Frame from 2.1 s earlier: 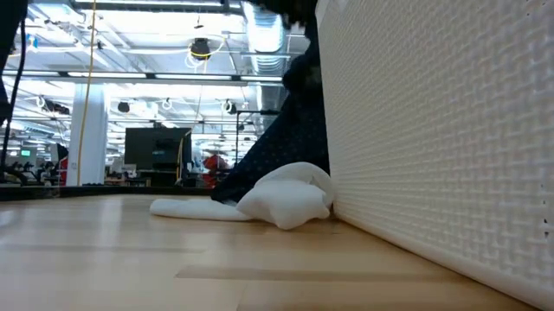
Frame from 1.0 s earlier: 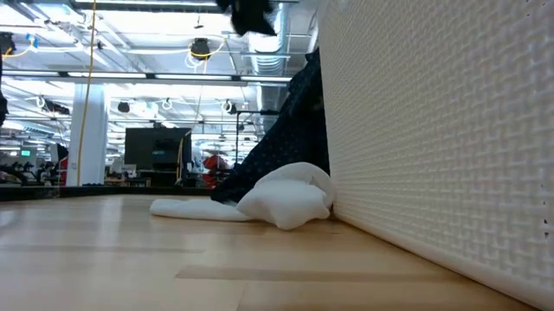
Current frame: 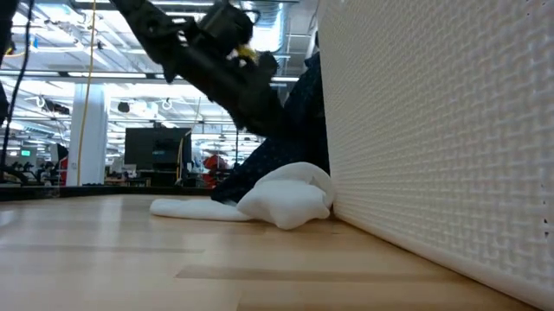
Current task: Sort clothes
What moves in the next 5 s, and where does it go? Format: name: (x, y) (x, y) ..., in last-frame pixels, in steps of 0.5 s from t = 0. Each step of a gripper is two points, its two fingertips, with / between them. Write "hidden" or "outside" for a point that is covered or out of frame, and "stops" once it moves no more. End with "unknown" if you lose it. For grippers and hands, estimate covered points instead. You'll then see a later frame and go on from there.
navy patterned garment: (294, 145) (291, 135) (279, 103) (284, 117) (300, 119) (311, 121) (315, 124) (313, 122) (310, 120) (311, 128) (311, 138)
robot's left gripper: (290, 141)/(300, 137) (301, 126)/(301, 126) outside outside (354, 6)/(354, 6) (361, 44)/(361, 43) (362, 74)/(362, 72) (355, 55)/(355, 41) (345, 22)/(343, 6) outside outside
robot's right gripper: (413, 58)/(416, 58) (412, 56)/(415, 56) (405, 50)/(407, 50) (407, 23)/(410, 25) (416, 7)/(416, 16) (400, 43)/(395, 43) (388, 81)/(384, 78) (381, 63)/(381, 63) (387, 33)/(387, 33) (407, 64)/(407, 64) (410, 111)/(411, 110)

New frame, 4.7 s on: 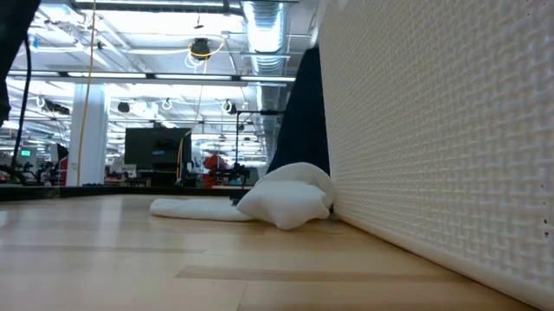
navy patterned garment: (312, 134) (310, 140) (311, 140) (313, 139) (317, 136) (314, 124) (309, 108) (305, 93) (318, 99) (320, 113) (320, 116)
robot's left gripper: outside (248, 21)/(234, 0) (267, 105)/(263, 100) (280, 143)/(281, 137) (319, 152)/(327, 147) (323, 138)/(323, 137) (293, 0)/(293, 0) outside outside (359, 51)/(360, 51) (353, 62)/(357, 51)
robot's right gripper: (414, 82)/(414, 82) (411, 123)/(411, 122) (414, 130)/(415, 130) (411, 130)/(413, 130) (407, 130)/(409, 129) (408, 129)/(409, 129) (394, 88)/(399, 89) (399, 37)/(405, 45) (409, 27)/(413, 38) (422, 36)/(425, 45) (421, 27)/(419, 38)

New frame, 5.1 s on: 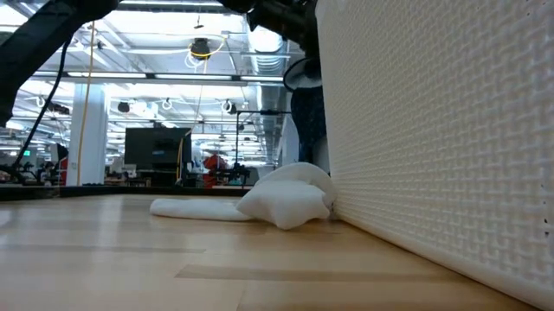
robot's left gripper: (353, 57)/(357, 45) (346, 53)/(347, 37) (327, 35)/(325, 17) (294, 25)/(285, 2) (282, 30)/(264, 5) (257, 93)/(226, 71) (234, 189)/(186, 182) (230, 201)/(192, 211) (244, 128)/(226, 128) (271, 119)/(284, 124) (293, 115)/(302, 109)
robot's right gripper: (417, 36)/(415, 45) (392, 70)/(393, 71) (390, 33)/(390, 33) (409, 10)/(409, 10) (432, 65)/(433, 65) (446, 125)/(446, 125) (457, 159)/(457, 159) (435, 129)/(438, 129) (437, 99)/(445, 100) (432, 92)/(440, 94) (429, 88)/(436, 91)

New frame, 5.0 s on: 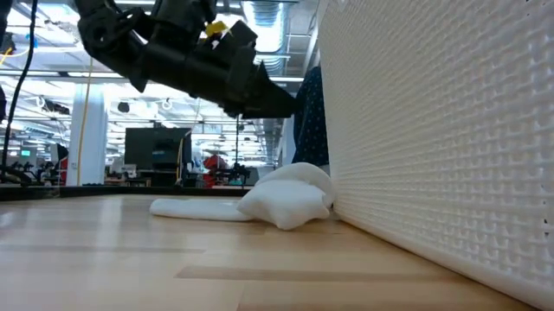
navy patterned garment: (321, 124) (323, 123) (326, 119) (312, 82) (317, 56) (323, 72) (327, 80) (327, 81) (330, 99) (333, 121) hidden
robot's left gripper: (293, 115)/(302, 109) (307, 158)/(327, 157) (330, 132)/(330, 132) (307, 35)/(307, 35) outside (360, 25)/(360, 25) (375, 26)/(375, 26) (379, 18)/(379, 18) (381, 19)/(381, 19) (355, 1)/outside (286, 14)/(281, 2)
robot's right gripper: (429, 88)/(436, 91) (425, 83)/(431, 87) (424, 80)/(429, 84) (422, 74)/(426, 79) (414, 60)/(418, 65) (416, 55)/(420, 59) (403, 27)/(406, 37) (369, 43)/(374, 54) (358, 78)/(360, 79) (400, 91)/(400, 91) (422, 107)/(422, 107)

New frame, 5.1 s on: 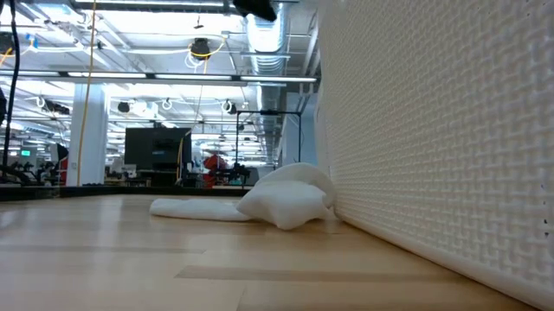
robot's left gripper: (274, 18)/(267, 4) outside (201, 51)/(175, 33) (169, 78)/(135, 66) (179, 69)/(145, 55) (182, 67)/(148, 52) (184, 65)/(150, 50) (187, 63)/(153, 48) stops
robot's right gripper: (419, 105)/(419, 105) (425, 127)/(426, 127) (434, 167)/(435, 167) (432, 161)/(436, 159) (426, 98)/(432, 99) (436, 47)/(437, 53) (465, 41)/(450, 57) (451, 51)/(439, 57) (442, 57)/(434, 56) (446, 72)/(442, 71) (438, 65)/(438, 65)

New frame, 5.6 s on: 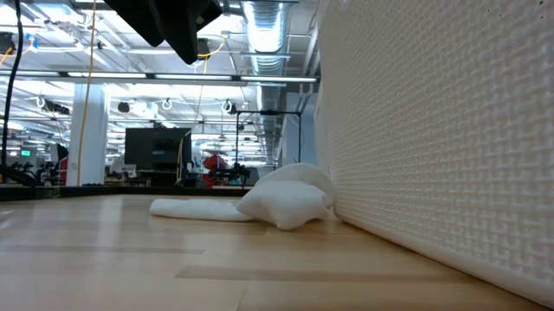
robot's left gripper: (189, 61)/(156, 45) (189, 61)/(156, 45) (187, 60)/(154, 44) (174, 53)/(135, 33) (157, 48)/(112, 27) (154, 49)/(108, 28) (158, 49)/(115, 30) (169, 51)/(128, 33) (173, 149)/(137, 148) (200, 172)/(176, 175) (212, 174)/(191, 175)
robot's right gripper: (417, 10)/(417, 10) (434, 26)/(435, 26) (416, 89)/(417, 89) (416, 140)/(417, 140) (419, 173)/(420, 172) (409, 120)/(414, 121) (420, 52)/(424, 63) outside outside outside outside

